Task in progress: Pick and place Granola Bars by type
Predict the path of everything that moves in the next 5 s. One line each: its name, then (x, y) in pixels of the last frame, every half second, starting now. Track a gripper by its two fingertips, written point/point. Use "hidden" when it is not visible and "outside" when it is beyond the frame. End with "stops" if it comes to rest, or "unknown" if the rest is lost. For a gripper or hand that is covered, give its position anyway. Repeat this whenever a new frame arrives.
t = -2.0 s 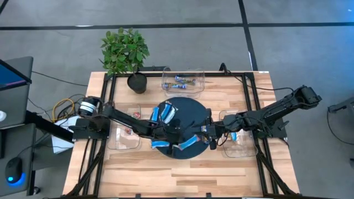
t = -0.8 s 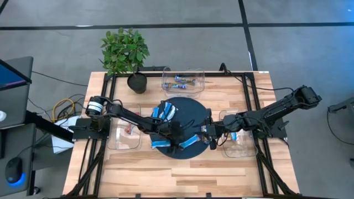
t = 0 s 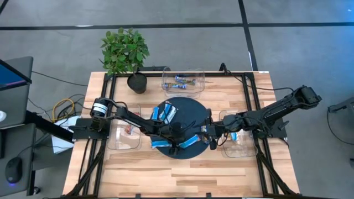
blue granola bar: (189, 142) (190, 140) (191, 140) (192, 141) (193, 141) (191, 139) (172, 128) (152, 116) (138, 111) (133, 115) (129, 119)
robot's left gripper: (185, 138)/(184, 149) (185, 138)/(184, 146) (184, 139)/(184, 144) (185, 139)/(184, 143) (186, 139)/(186, 143) (184, 137)/(183, 141) (173, 125)/(174, 129) (148, 111)/(150, 115) (132, 116)/(134, 119) (125, 122)/(128, 126) (122, 123)/(125, 127)

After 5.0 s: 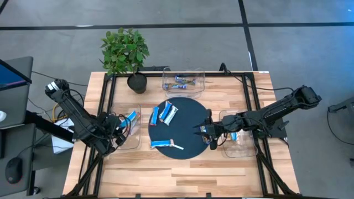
robot's left gripper: (122, 123)/(125, 126) (120, 121)/(124, 125) (129, 119)/(133, 125) (135, 125)/(137, 131) stops
robot's right gripper: (193, 133)/(193, 128) (193, 133)/(193, 128) (193, 132)/(193, 127) (190, 120)/(191, 116) (186, 122)/(188, 119) (196, 125)/(200, 123) (179, 124)/(180, 120) (171, 124)/(171, 120) (168, 122)/(167, 116) stops

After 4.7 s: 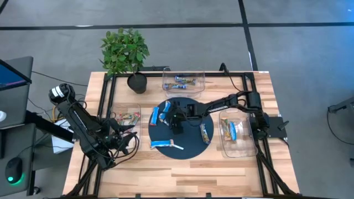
silver granola bar: (171, 115) (171, 115) (171, 116) (170, 116) (171, 116) (171, 115) (178, 115) (196, 121) (211, 122) (225, 122) (231, 121)
robot's right gripper: (169, 122)/(168, 114) (170, 122)/(169, 114) (171, 122)/(171, 116) (170, 121)/(170, 118) (170, 120)/(170, 120) (166, 120)/(166, 120) (173, 120)/(173, 120) (195, 123)/(195, 123) (202, 130)/(202, 130) (212, 132)/(212, 131) (233, 125)/(233, 125)

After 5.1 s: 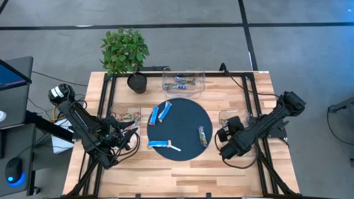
robot's right gripper: (234, 125)/(234, 125) (231, 124)/(235, 123) (208, 127)/(213, 123) (197, 129)/(200, 125) (198, 133)/(204, 128) (198, 135)/(205, 129) (199, 136)/(205, 130) (198, 134)/(200, 132) (195, 132)/(196, 131) (181, 120)/(182, 118) (177, 90)/(178, 88)

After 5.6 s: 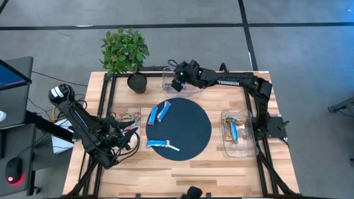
robot's left gripper: (135, 122)/(138, 127) (135, 122)/(138, 127) (135, 122)/(138, 127) (136, 122)/(139, 128) (135, 121)/(139, 126) (152, 121)/(153, 128) (161, 109)/(162, 115) (163, 110)/(164, 116) (165, 107)/(166, 113) (151, 109)/(152, 115) (154, 111)/(156, 117)
robot's right gripper: (178, 73)/(179, 72) (178, 73)/(182, 70) (174, 83)/(177, 78) (181, 111)/(182, 107) (197, 116)/(199, 112) (199, 123)/(200, 118) (198, 117)/(199, 113) stops

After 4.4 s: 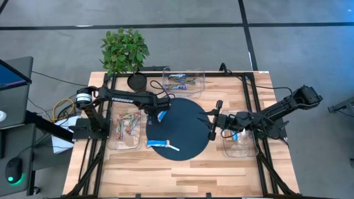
robot's left gripper: (152, 109)/(153, 115) (154, 111)/(155, 117) (155, 111)/(156, 118) (152, 112)/(154, 120) (152, 111)/(153, 116) (152, 112)/(153, 116) (150, 111)/(151, 118) (153, 112)/(153, 113) (155, 111)/(155, 111) (147, 107)/(147, 107) (140, 118)/(140, 118)

